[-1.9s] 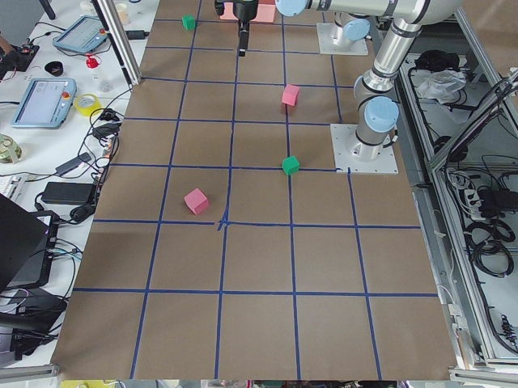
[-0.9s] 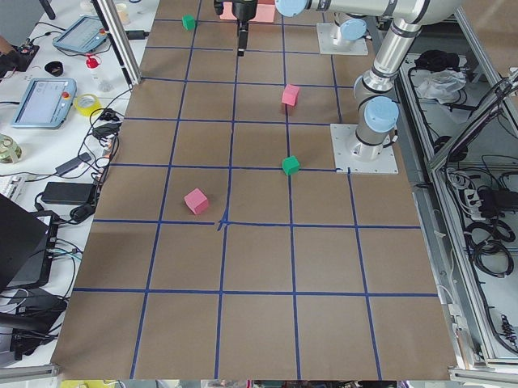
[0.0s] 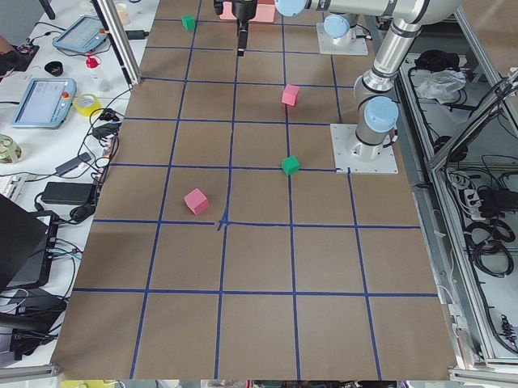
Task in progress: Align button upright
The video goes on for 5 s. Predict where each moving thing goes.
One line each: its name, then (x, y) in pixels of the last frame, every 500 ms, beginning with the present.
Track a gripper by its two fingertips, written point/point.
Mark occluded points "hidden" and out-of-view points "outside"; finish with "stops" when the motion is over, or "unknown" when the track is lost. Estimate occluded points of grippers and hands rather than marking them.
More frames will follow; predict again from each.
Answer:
robot's right gripper: outside outside outside outside outside outside (246, 2)/outside stops

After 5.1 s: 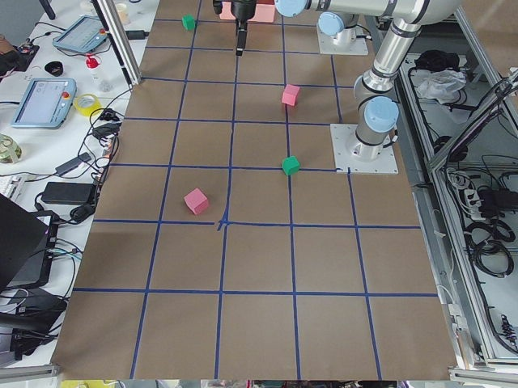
yellow-capped push button: hidden hidden hidden hidden hidden hidden hidden hidden (232, 69) (234, 76) (237, 81)
robot's right gripper: (246, 5)/outside (246, 5)/outside (247, 5)/(248, 0) outside outside outside (225, 29)/(226, 24) (225, 60)/(226, 55) (228, 75)/(229, 70) (229, 80)/(230, 74) (232, 81)/(233, 76)

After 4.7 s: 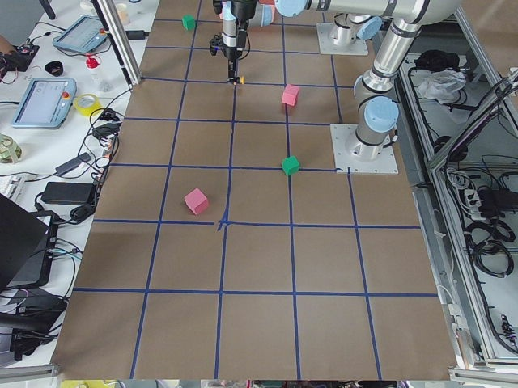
robot's left gripper: (239, 56)/(238, 39) (239, 56)/(238, 40) (239, 57)/(238, 40) (240, 57)/(239, 41) (240, 57)/(239, 40) (243, 57)/(240, 40) (240, 56)/(237, 39) (244, 59)/(241, 44) (252, 67)/(248, 52) (254, 73)/(250, 60) (251, 82)/(247, 68)
robot's right gripper: (231, 81)/(232, 76) (234, 82)/(235, 77) (238, 84)/(239, 79) (239, 83)/(239, 76) (235, 58)/(235, 46) (245, 7)/outside outside stops

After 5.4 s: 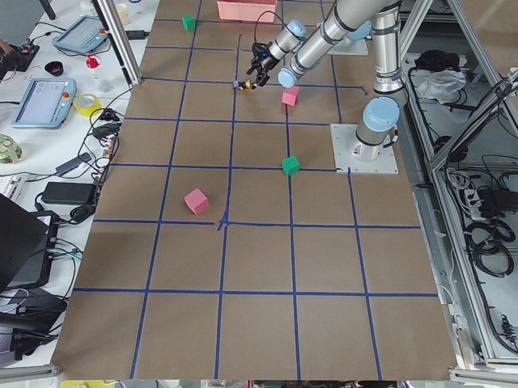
robot's left gripper: (252, 88)/(248, 75) (249, 88)/(246, 75) (248, 89)/(246, 78) (248, 91)/(246, 80) (247, 90)/(246, 82) (246, 89)/(245, 83) (243, 82)/(241, 76) (243, 88)/(241, 82) (244, 79)/(240, 73) (251, 68)/(244, 64) (250, 63)/(243, 61)

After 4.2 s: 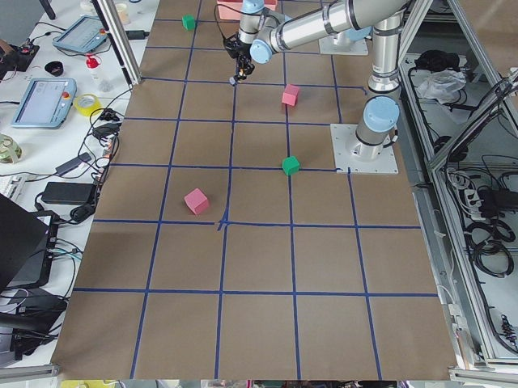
robot's left gripper: (248, 75)/(243, 69) (252, 63)/(245, 60) (248, 65)/(240, 63) (244, 66)/(236, 65) (243, 69)/(235, 67) (243, 72)/(235, 70) (245, 74)/(228, 70) (235, 64)/(217, 58) (236, 52)/(219, 40) (245, 45)/(231, 29) (235, 55)/(233, 39)

